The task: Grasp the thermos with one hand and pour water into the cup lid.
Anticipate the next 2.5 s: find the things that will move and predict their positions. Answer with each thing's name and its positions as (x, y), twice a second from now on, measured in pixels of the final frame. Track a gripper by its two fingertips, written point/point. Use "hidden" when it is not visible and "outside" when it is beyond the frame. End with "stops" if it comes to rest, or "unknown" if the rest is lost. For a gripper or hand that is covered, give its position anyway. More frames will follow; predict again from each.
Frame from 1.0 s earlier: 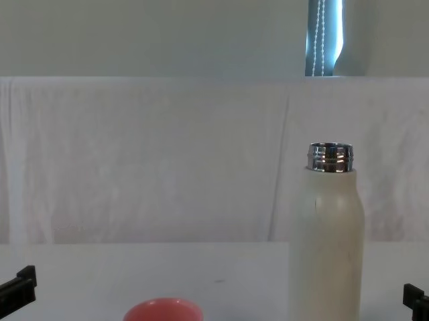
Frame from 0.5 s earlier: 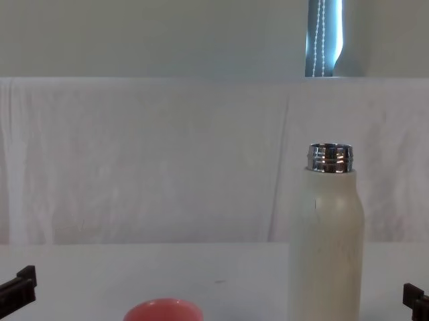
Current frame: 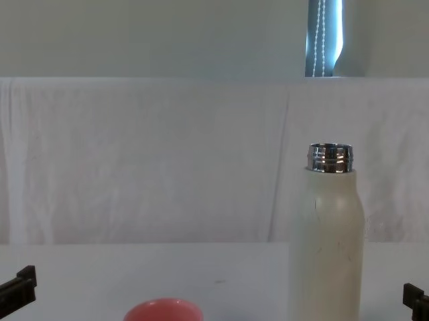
robot's right gripper: (406, 281)/outside (401, 282)/outside (377, 295)/outside (362, 303)/(424, 290) stops

